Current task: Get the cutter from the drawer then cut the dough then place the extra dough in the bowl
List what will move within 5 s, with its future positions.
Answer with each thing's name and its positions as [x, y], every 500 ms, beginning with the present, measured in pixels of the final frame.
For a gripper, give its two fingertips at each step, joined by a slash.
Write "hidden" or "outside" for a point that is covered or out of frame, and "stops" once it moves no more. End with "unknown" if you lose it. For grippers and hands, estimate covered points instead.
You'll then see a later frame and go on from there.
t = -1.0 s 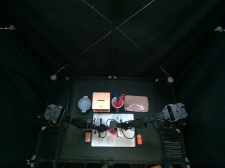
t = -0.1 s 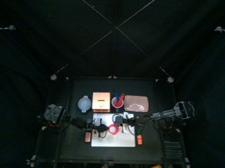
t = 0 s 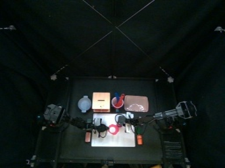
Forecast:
pink dough: [114, 129] [111, 129] [111, 129] [111, 129] [111, 129] [111, 129] [111, 129] [111, 129] [111, 129] [111, 129] [111, 125]
left gripper: [109, 129]/[109, 127] [107, 128]/[107, 127] [107, 128]/[107, 127] [105, 128]/[106, 123] [106, 129]/[108, 123] [108, 130]/[109, 123] [108, 130]/[109, 123] [108, 128]/[109, 124] [108, 127]/[109, 125] [108, 127]/[109, 125] [110, 123]/[111, 122]
right gripper: [121, 125]/[120, 121] [126, 127]/[125, 122] stops

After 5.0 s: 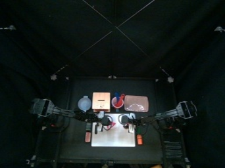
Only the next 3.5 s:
pink dough: [111, 125] [100, 111] [90, 103] [87, 102] [85, 104] stops
left gripper: [110, 123]/[111, 122] [100, 109]/[101, 108] [90, 101]/[89, 100] [87, 100]/[87, 99] [85, 102]/[85, 100] [86, 103]/[84, 99] [88, 106]/[87, 100] [95, 108]/[95, 107]
right gripper: [126, 127]/[126, 123] [126, 127]/[125, 123] [124, 128]/[123, 121] [120, 127]/[119, 120] [115, 122]/[115, 116] [114, 122]/[114, 116] [113, 119]/[113, 114] [113, 115]/[114, 110]

